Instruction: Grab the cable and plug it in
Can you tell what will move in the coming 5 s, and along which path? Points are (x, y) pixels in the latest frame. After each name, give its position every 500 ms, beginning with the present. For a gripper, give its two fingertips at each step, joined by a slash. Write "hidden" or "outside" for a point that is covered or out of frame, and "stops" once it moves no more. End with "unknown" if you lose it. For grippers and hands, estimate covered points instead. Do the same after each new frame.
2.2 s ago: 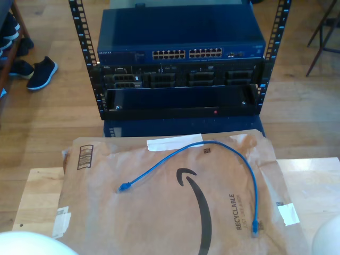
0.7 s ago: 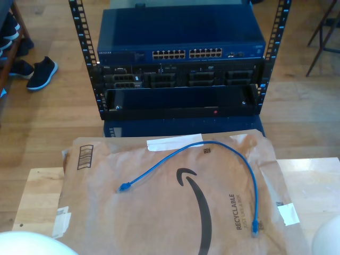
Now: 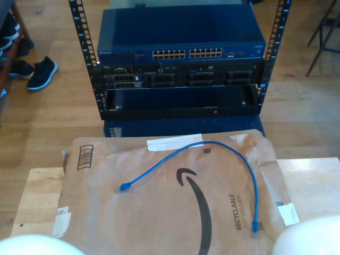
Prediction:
blue ethernet cable: (215, 142) (215, 142) (215, 142) (215, 142) (216, 144) (219, 152) (235, 156) (242, 159) (230, 162) stops
robot's left gripper: outside outside (25, 243)/(35, 211) (62, 206)/(65, 177) (81, 202)/(84, 173) (82, 198)/(85, 169) (132, 153)/(134, 127) (114, 110)/(118, 89) (118, 111)/(127, 90) (122, 108)/(127, 96) (125, 106)/(127, 98)
robot's right gripper: outside outside (282, 188)/(301, 223) (166, 164)/(181, 189) (147, 158)/(160, 180) (149, 168)/(150, 170) (200, 147)/(200, 149) (186, 125)/(186, 128) (170, 128)/(170, 131) stops

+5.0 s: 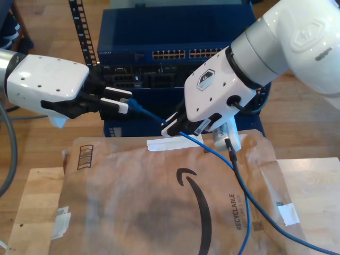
blue ethernet cable: (228, 163) (228, 163) (216, 167) (181, 180) (204, 169) (203, 168) (201, 168) (211, 163) (221, 158) (231, 153) (250, 163)
robot's left gripper: (125, 106)/(127, 98) (126, 106)/(128, 102) (127, 109)/(129, 107) (115, 99)/(118, 99) (107, 89)/(110, 89) (105, 92)/(109, 93) (104, 90)/(108, 91) (103, 92)/(107, 92) (104, 92)/(108, 93) (85, 87)/(112, 89) (34, 153)/(50, 147)
robot's right gripper: (168, 128)/(168, 131) (168, 128)/(168, 130) (166, 87)/(168, 124) (143, 53)/(141, 103) (130, 70)/(131, 119) (126, 70)/(127, 115) (116, 81)/(116, 111) (117, 81)/(117, 102) (117, 84)/(116, 99) (118, 82)/(118, 89) (184, 67)/(183, 72)

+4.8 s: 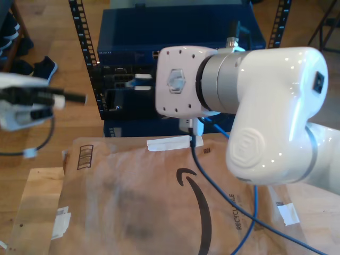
blue ethernet cable: (245, 159) (258, 169) (317, 164) (322, 168) (330, 176) (326, 187) (319, 186) (314, 177) (305, 169) (293, 161) (283, 154)
robot's left gripper: (63, 100)/(83, 99) outside outside outside outside stops
robot's right gripper: (145, 79)/(145, 85) (222, 72)/(221, 77) (250, 85)/(250, 89) (260, 93)/(261, 97) (272, 103)/(272, 107) (252, 112)/(252, 116) (253, 104)/(253, 108) (244, 86)/(245, 91) (236, 98)/(237, 103) (223, 101)/(224, 104) (221, 81)/(220, 85)

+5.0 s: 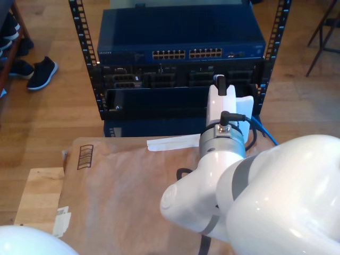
blue ethernet cable: (283, 154) (268, 144) (262, 141) (266, 137) (267, 134) stops
robot's right gripper: (221, 81)/(220, 85) (213, 70)/(213, 73) (213, 72)/(212, 75) (222, 61)/(221, 64) (224, 60)/(223, 63) (226, 58)/(226, 61) (225, 57)/(225, 60) stops

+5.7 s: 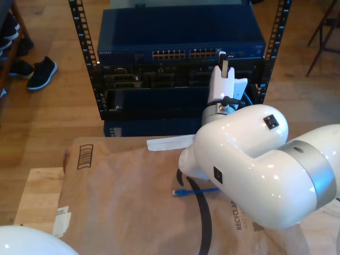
robot's right gripper: (222, 56)/(222, 59) (221, 55)/(220, 58) (219, 55)/(218, 57) (225, 61)/(224, 74) (241, 72)/(247, 93) (317, 129)/(335, 149) outside outside outside outside outside

